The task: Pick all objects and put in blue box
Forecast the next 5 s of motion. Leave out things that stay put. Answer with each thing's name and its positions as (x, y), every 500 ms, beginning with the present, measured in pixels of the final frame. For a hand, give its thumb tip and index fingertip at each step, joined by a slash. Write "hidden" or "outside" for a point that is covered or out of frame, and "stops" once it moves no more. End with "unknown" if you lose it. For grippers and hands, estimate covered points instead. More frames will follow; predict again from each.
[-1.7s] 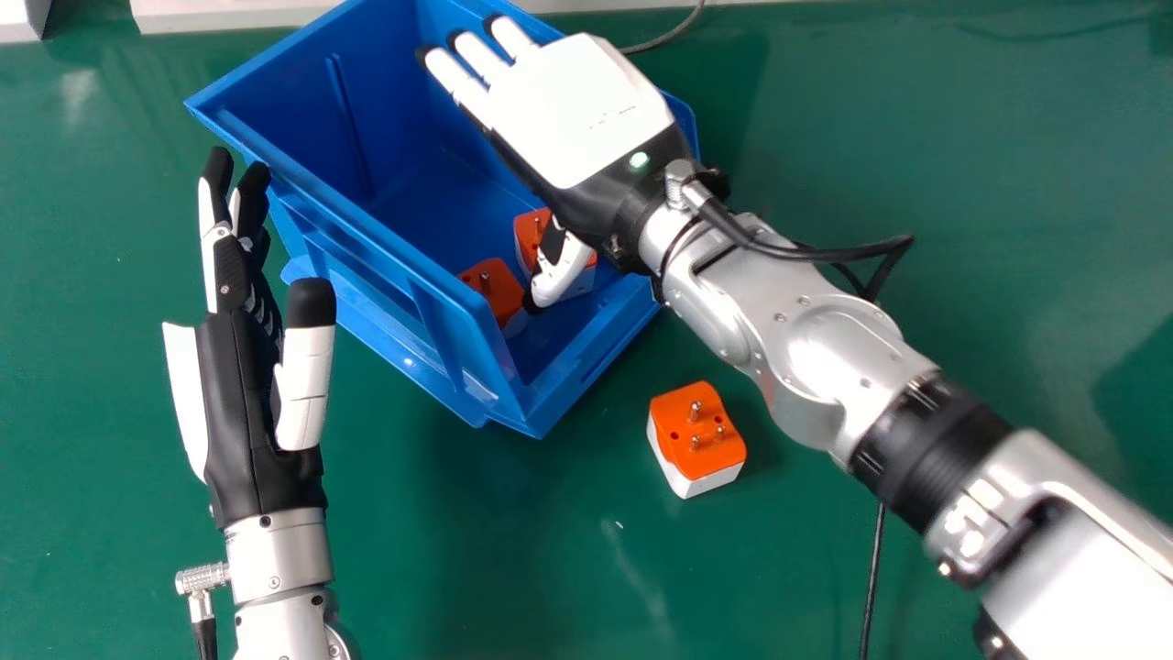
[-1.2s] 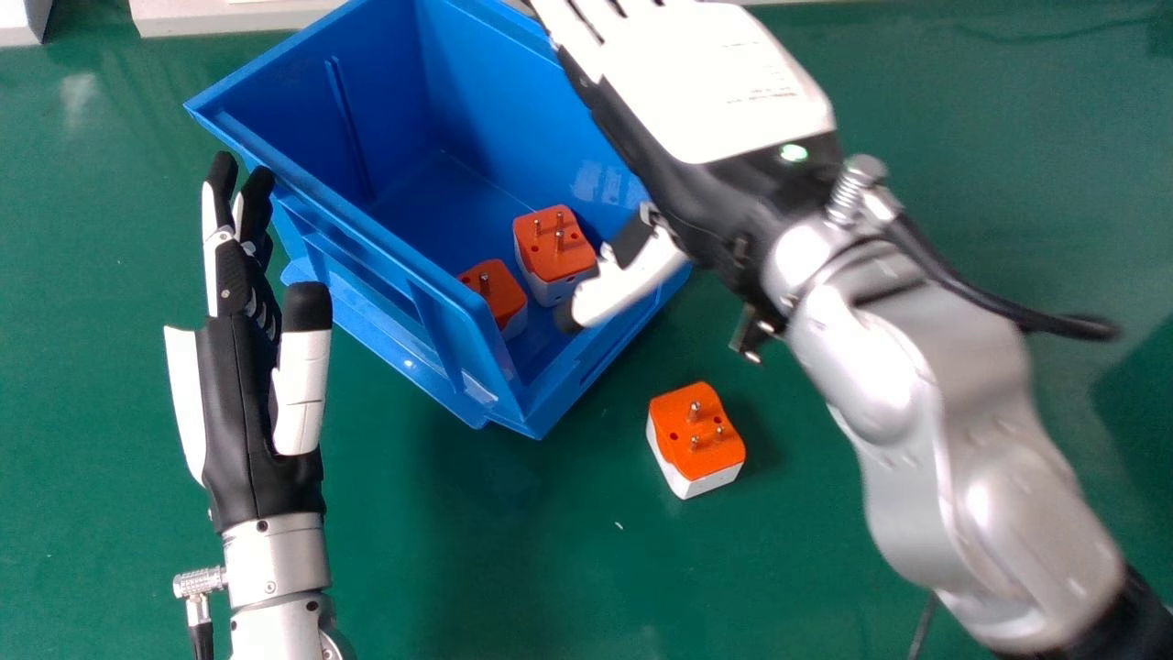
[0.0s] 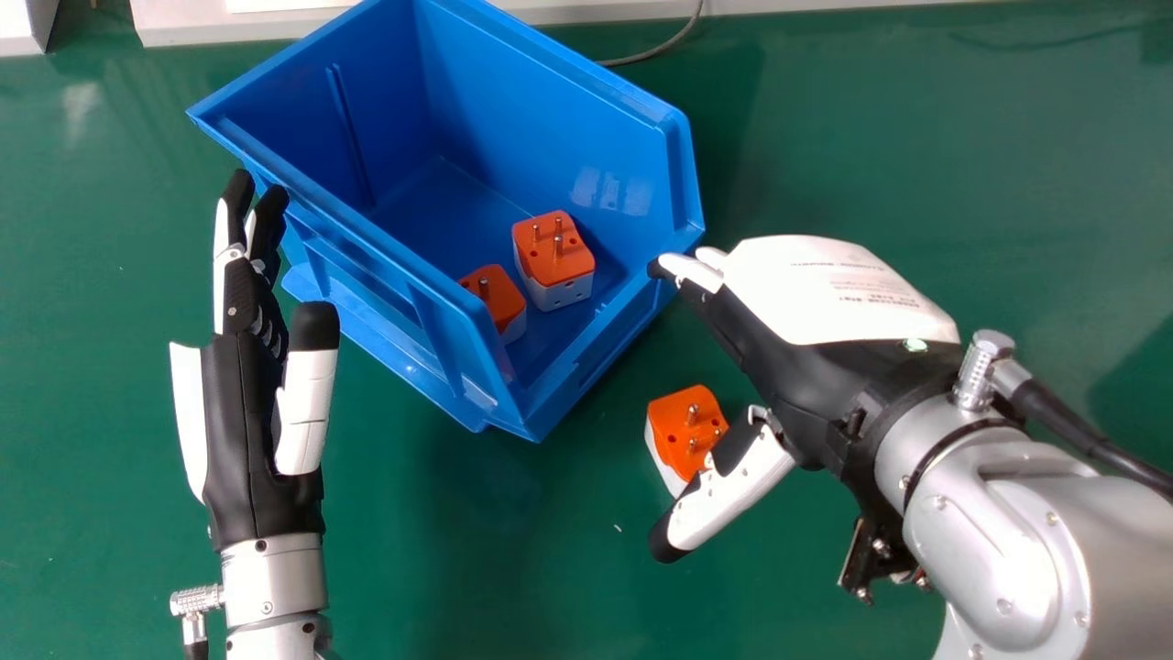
orange and white plug adapter: (695, 440) (695, 440) (695, 440) (695, 440) (695, 440) (695, 440) (695, 440) (700, 457) (706, 475) stops
right robot hand: (662, 546)/(654, 268) (671, 560)/(660, 314) (680, 573)/(666, 359) (679, 564)/(657, 357) (684, 554)/(646, 347) (704, 552)/(640, 343) (720, 565)/(632, 383) (724, 558)/(628, 399) (728, 552)/(623, 414) (724, 555)/(637, 430) (724, 551)/(655, 443)

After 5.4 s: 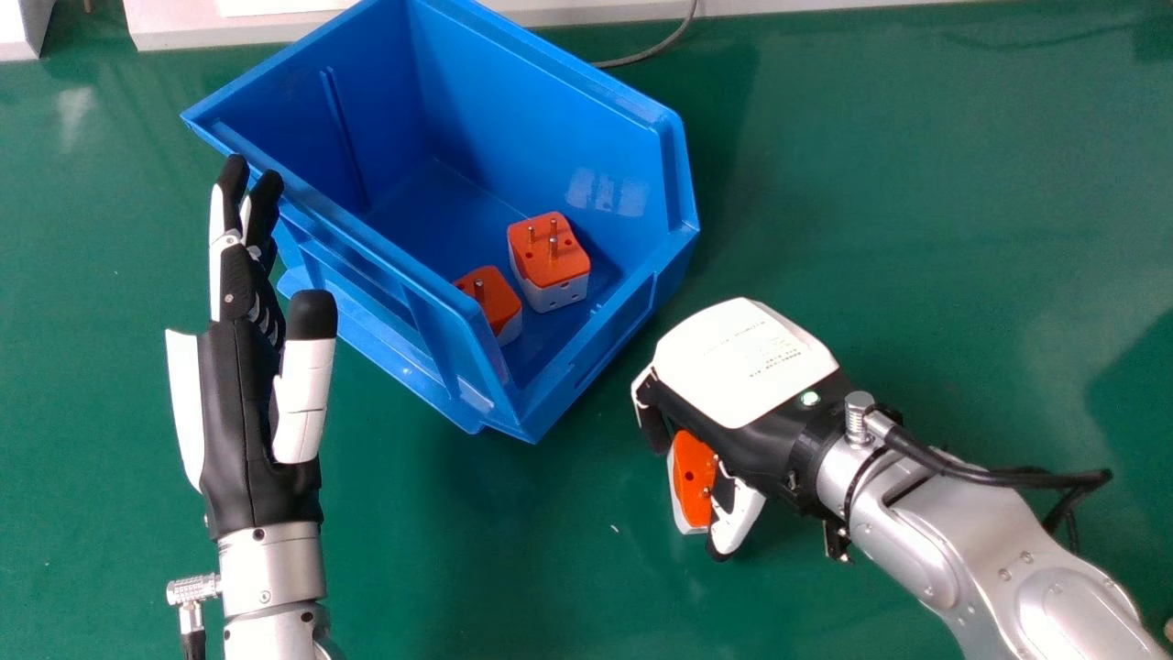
orange and white plug adapter: (709, 478) (709, 486) (715, 440) (724, 385) (719, 315) (643, 268) (555, 220) (535, 213) (534, 252) (534, 292) (533, 308)
left robot hand: (312, 299)/(235, 161) (313, 299)/(240, 167) (313, 297)/(238, 165) (313, 297)/(238, 165) (313, 294)/(238, 162) (319, 284)/(242, 150) (313, 273)/(233, 139) stops
right robot hand: (718, 550)/(658, 446) (715, 557)/(653, 446) (720, 515)/(656, 391) (722, 466)/(673, 339) (713, 402)/(670, 257) (640, 358)/(596, 214) (557, 308)/(502, 174) (544, 293)/(480, 172) (549, 325)/(483, 216) (553, 356)/(485, 259) (555, 368)/(486, 277)

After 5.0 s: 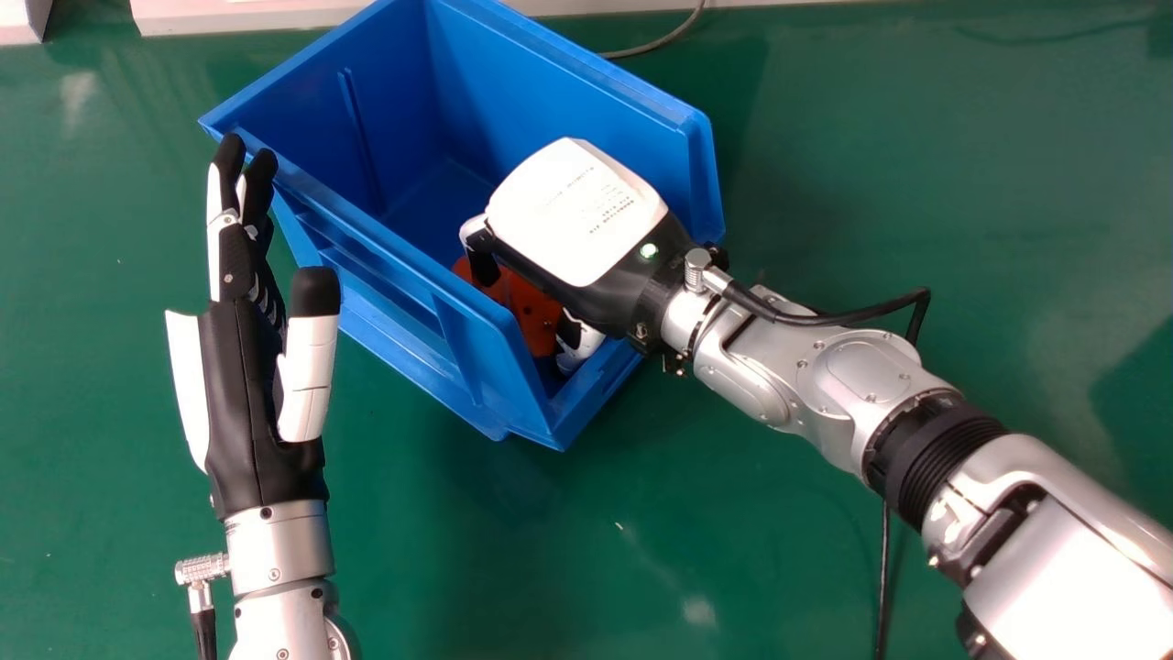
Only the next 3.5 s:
left robot hand: (315, 275)/(231, 141) (317, 278)/(234, 142) (321, 280)/(236, 144) (320, 284)/(238, 148) (320, 294)/(242, 158) (324, 303)/(252, 165) stops
right robot hand: (555, 368)/(486, 277) (576, 352)/(474, 201) (563, 335)/(463, 95) (559, 312)/(585, 23) (654, 276)/(842, 37) (789, 239)/(953, 98) (845, 230)/(948, 107) (861, 227)/(953, 110)

